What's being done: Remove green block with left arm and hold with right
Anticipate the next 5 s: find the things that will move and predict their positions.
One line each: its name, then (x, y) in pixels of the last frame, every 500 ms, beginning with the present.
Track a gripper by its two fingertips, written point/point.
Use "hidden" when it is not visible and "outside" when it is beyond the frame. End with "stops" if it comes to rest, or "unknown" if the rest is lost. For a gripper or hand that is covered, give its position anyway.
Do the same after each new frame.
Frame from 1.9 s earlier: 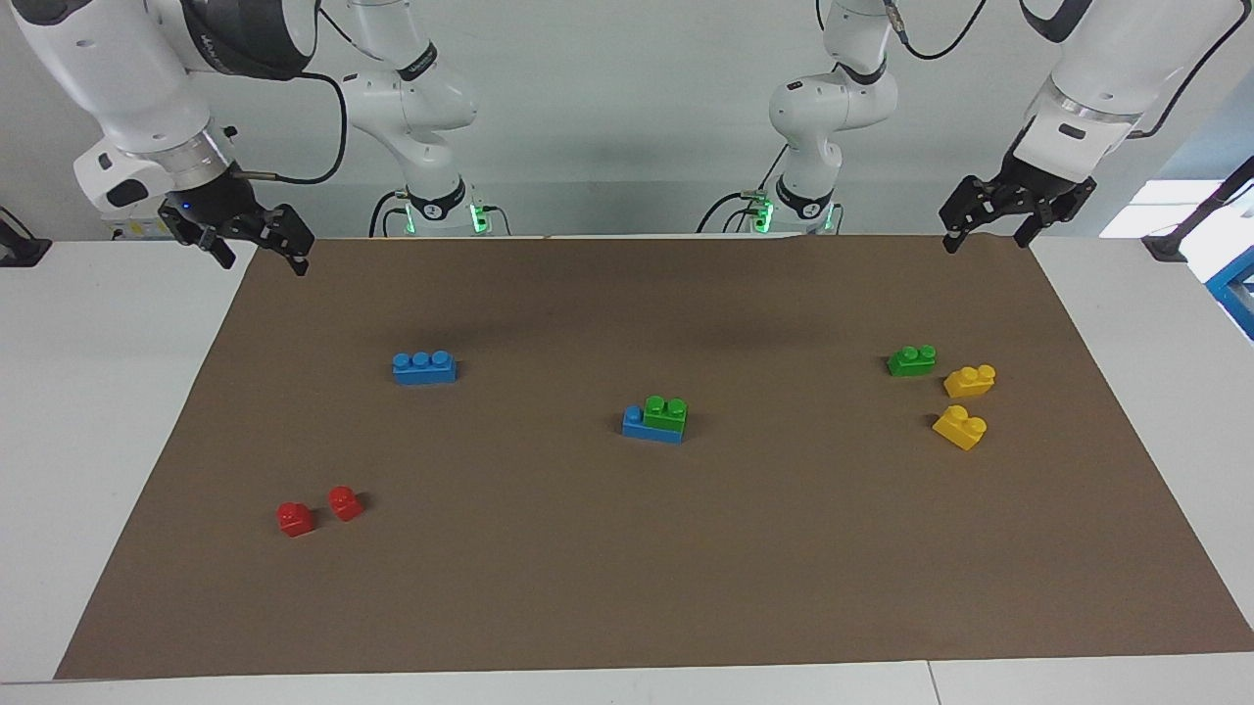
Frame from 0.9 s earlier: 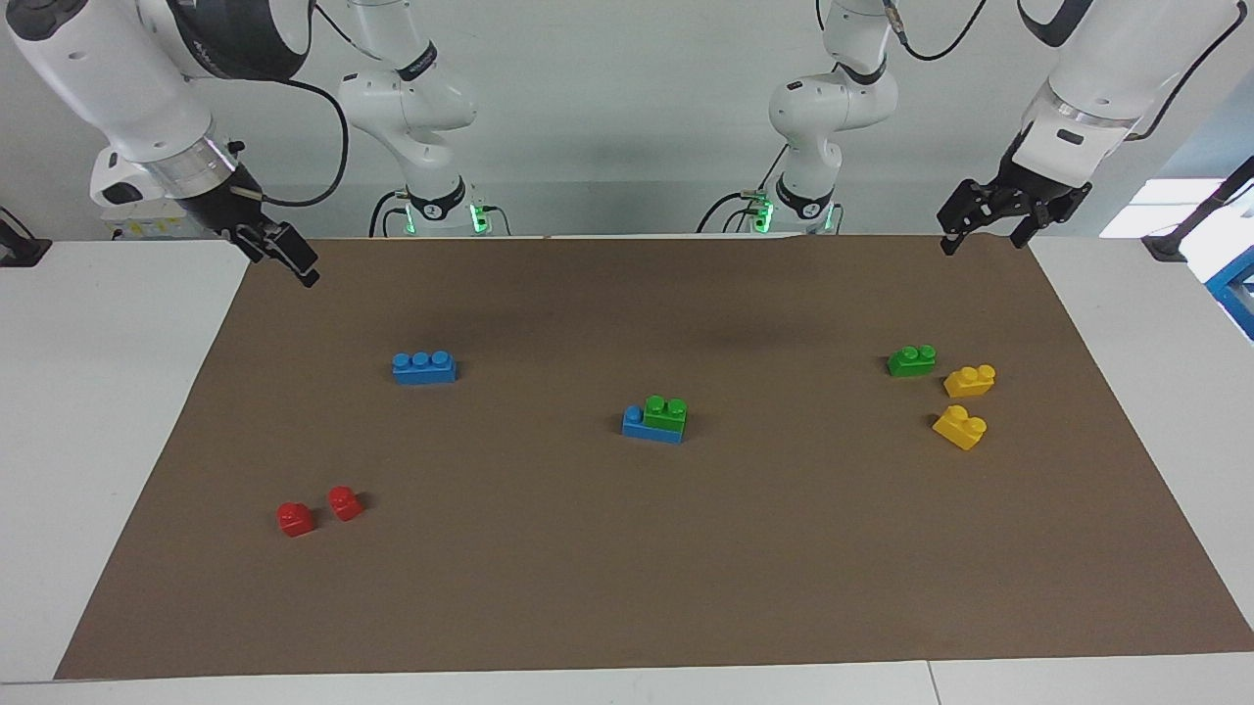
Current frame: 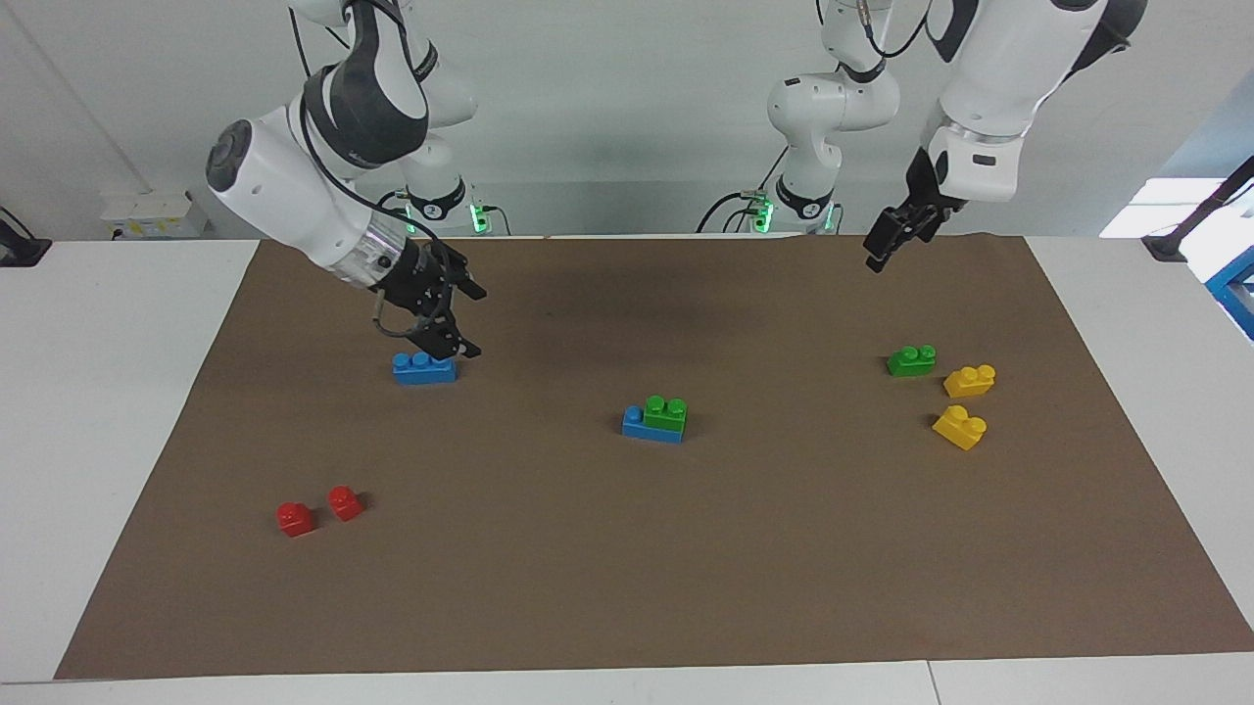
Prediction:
robot's left gripper: (878, 267)/(923, 239) (814, 295)/(827, 254) (763, 318)/(764, 276) (722, 356)/(718, 312) (697, 386)/(692, 340) (680, 409)/(676, 360) (682, 418)/(676, 369) (679, 429)/(673, 381) (678, 430)/(670, 383) (676, 423)/(672, 405) (676, 421)/(672, 404)
robot's right gripper: (479, 297)/(474, 350) (535, 347)/(529, 400) (558, 373)/(557, 423) (586, 391)/(584, 439) (608, 405)/(606, 451) (625, 407)/(626, 450) (635, 405)/(635, 448) (649, 414)/(650, 436) stops

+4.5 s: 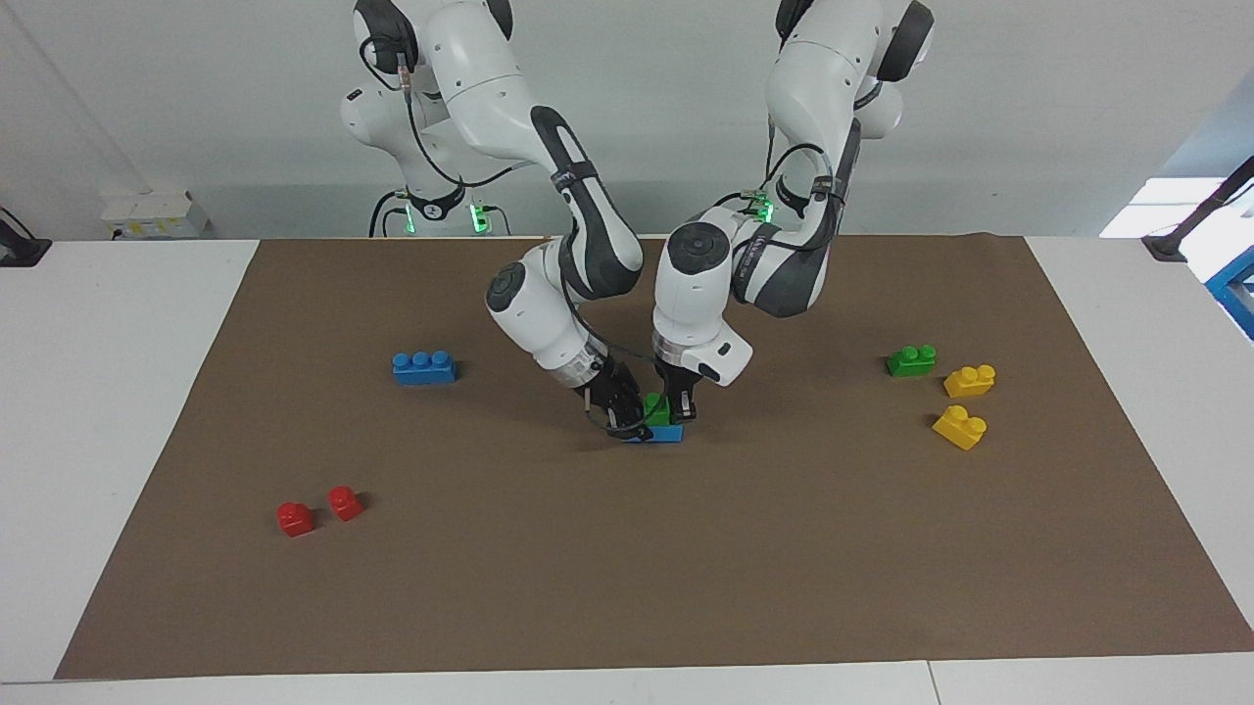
green block: (662, 409) (664, 406) (713, 400) (769, 396) (876, 396) (880, 399) stops
long blue block: (652, 427) (654, 427) (653, 427) (641, 427) (490, 431) (436, 432) (420, 434) stops
robot's left gripper: (675, 423)/(672, 405) (676, 421)/(673, 403) (738, 404)/(731, 386) (827, 418)/(829, 399) (883, 416)/(892, 401) (888, 418)/(898, 405) (880, 421)/(890, 409) (882, 421)/(893, 409) (876, 425)/(905, 396) (899, 401)/(929, 368) (929, 361)/(969, 331)
robot's right gripper: (647, 420)/(647, 436) (648, 421)/(648, 437) (647, 421)/(648, 437) (607, 427)/(609, 444) (485, 427)/(488, 444) (428, 429)/(431, 446) (414, 428)/(417, 445) (413, 432)/(415, 449) (419, 422)/(424, 457) (420, 387)/(428, 431) (402, 318)/(431, 353)

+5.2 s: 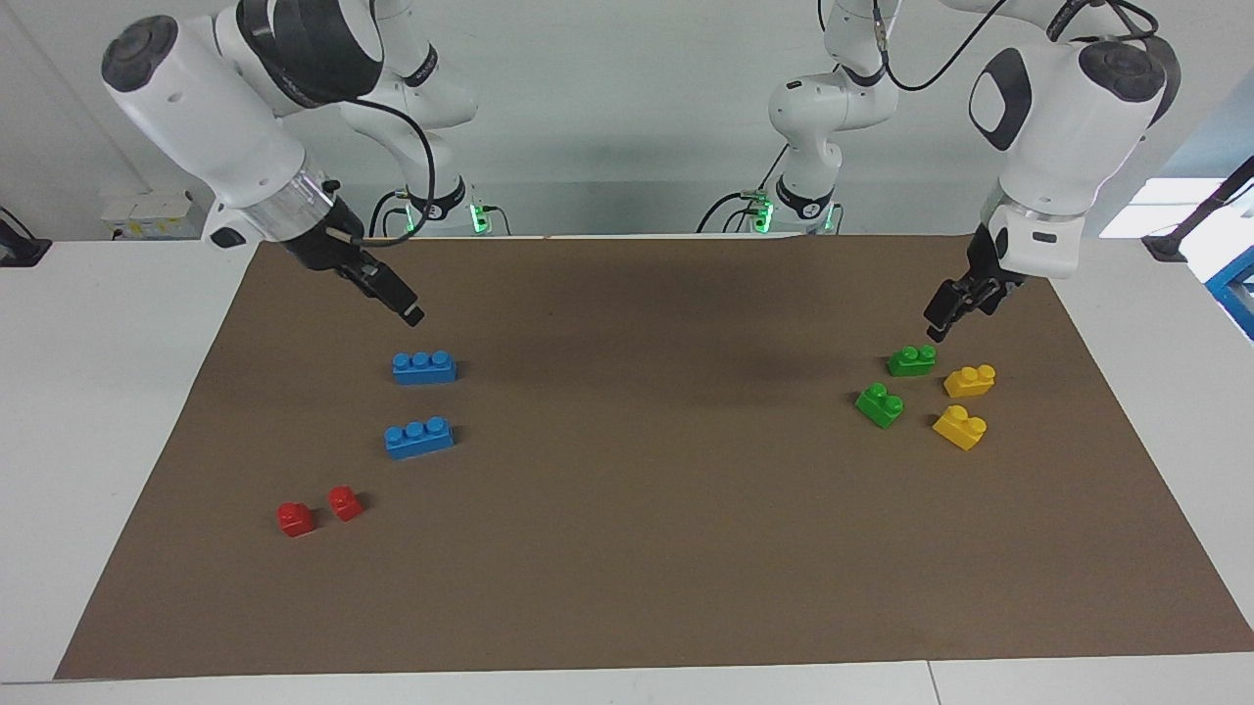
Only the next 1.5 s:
robot's left gripper: (938, 333)/(986, 308) (943, 271)/(1005, 259) (952, 259)/(1016, 248) (947, 254)/(1009, 247)
robot's right gripper: (374, 291)/(415, 317) (296, 234)/(361, 244) (278, 221)/(344, 228) (276, 221)/(341, 230)

